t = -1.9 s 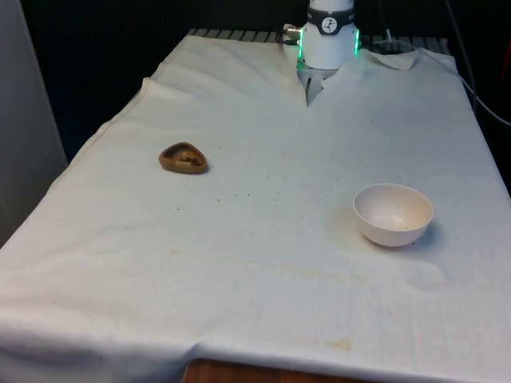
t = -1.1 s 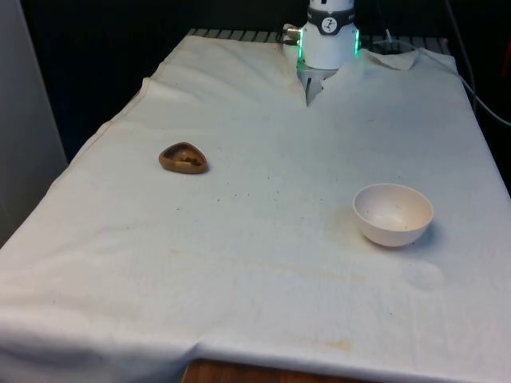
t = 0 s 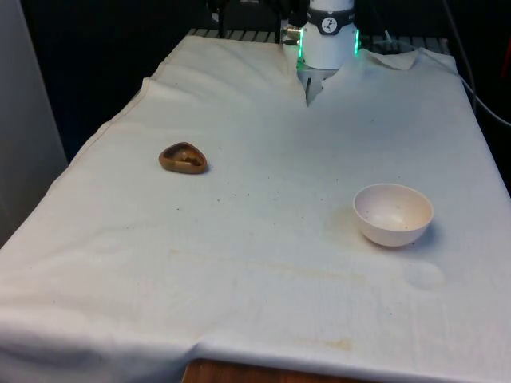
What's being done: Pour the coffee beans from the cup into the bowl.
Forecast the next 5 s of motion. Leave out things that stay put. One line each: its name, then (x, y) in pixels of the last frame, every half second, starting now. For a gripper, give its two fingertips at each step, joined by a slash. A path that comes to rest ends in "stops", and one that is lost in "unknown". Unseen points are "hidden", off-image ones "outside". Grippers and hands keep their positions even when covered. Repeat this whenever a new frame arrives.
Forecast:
black robot gripper: (221, 37)/(277, 42) (205, 50)/(257, 57) (190, 69)/(239, 78) (177, 83)/(222, 95) (168, 96)/(210, 110) (160, 109)/(199, 124) (153, 122)/(189, 137) (147, 133)/(181, 149) (146, 135)/(179, 150) stops

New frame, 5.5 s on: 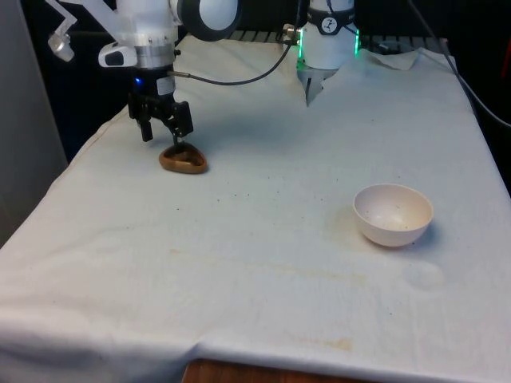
brown wooden cup: (183, 158) (182, 156) (178, 155) (179, 152) (184, 138) (196, 125) (208, 112) (223, 101) (241, 93) (260, 90) (278, 89)
coffee beans: (187, 160) (186, 157) (182, 156) (183, 153) (184, 142) hidden hidden hidden hidden hidden hidden
black robot gripper: (147, 140)/(179, 153) (156, 148)/(171, 153) (161, 150)/(167, 152) (161, 147)/(168, 149) (165, 131)/(172, 135) (176, 119)/(183, 122) (187, 106)/(195, 109) (199, 94)/(207, 97) (215, 86)/(224, 89) (232, 84)/(241, 85) (248, 84)/(258, 84)

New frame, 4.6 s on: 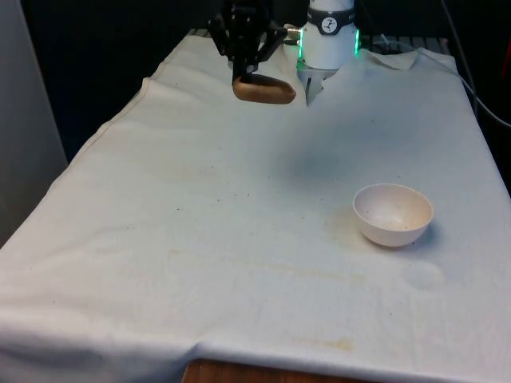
brown wooden cup: (263, 89) (282, 89) (301, 91) (319, 96) (338, 103) (352, 119) (355, 130) (356, 139) (358, 147) (364, 150) (371, 152)
black robot gripper: (235, 84)/(244, 85) (251, 84)/(261, 84) (267, 86)/(278, 85) (284, 92)/(296, 89) (302, 98)/(315, 94) (315, 114)/(328, 111) (319, 124)/(333, 121) (321, 132)/(335, 129) (326, 137)/(339, 134) (333, 138)/(347, 135) (342, 139)/(355, 136)

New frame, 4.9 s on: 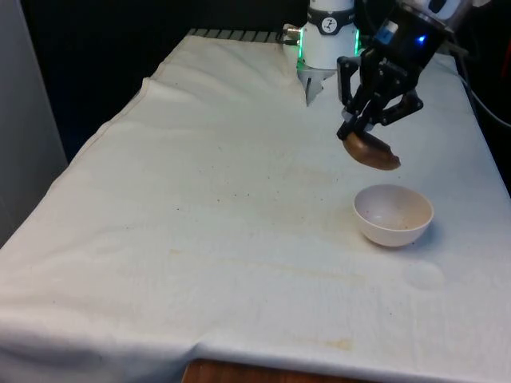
brown wooden cup: (370, 151) (374, 156) (368, 152) (376, 148) (385, 144) (387, 144) (382, 142) (382, 135) (383, 128) (396, 119) (411, 113)
coffee beans: hidden hidden hidden hidden (378, 223) (381, 225) (382, 225) (385, 225) (389, 224) stops
black robot gripper: (341, 138)/(354, 136) (346, 141)/(359, 140) (343, 134)/(356, 134) (353, 126)/(365, 129) (363, 118)/(374, 123) (368, 115)/(379, 121) (366, 111)/(377, 117) (368, 103)/(378, 109) (371, 93)/(381, 100) (385, 83)/(396, 91) (403, 76)/(414, 84)

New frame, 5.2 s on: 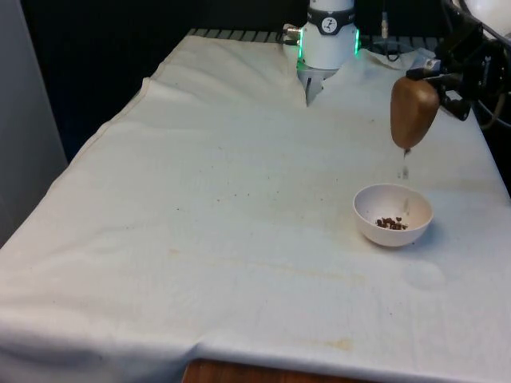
brown wooden cup: (414, 112) (414, 110) (406, 106) (407, 102) (403, 94) (397, 89) (379, 95) (362, 100) (342, 107) (318, 114) (294, 121)
black robot gripper: (407, 73)/(418, 82) (410, 72)/(420, 81) (400, 67)/(412, 77) (400, 63)/(412, 73) (392, 56)/(405, 66) (382, 51)/(396, 61) (366, 57)/(378, 67) (349, 64)/(361, 74) (330, 71)/(340, 81) (305, 79)/(315, 88) (280, 88)/(290, 96)

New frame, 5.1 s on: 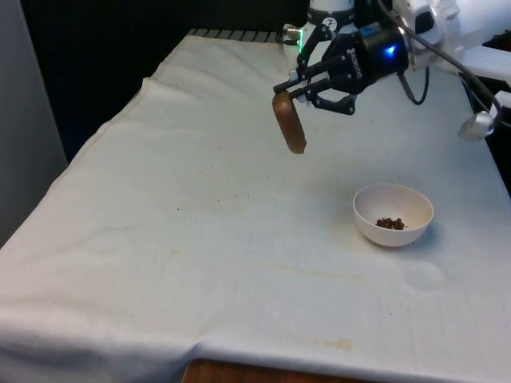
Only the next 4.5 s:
brown wooden cup: (289, 122) (263, 125) (239, 126) (226, 131) (227, 138) (229, 141) (231, 139) (237, 140) (245, 143) (253, 146)
black robot gripper: (275, 89)/(285, 97) (247, 94)/(258, 101) (223, 97)/(234, 104) (208, 103)/(220, 109) (208, 112)/(221, 117) (210, 117)/(222, 122) (213, 115)/(224, 120) (219, 117)/(230, 122) (227, 122)/(237, 126) (235, 126)/(245, 130)

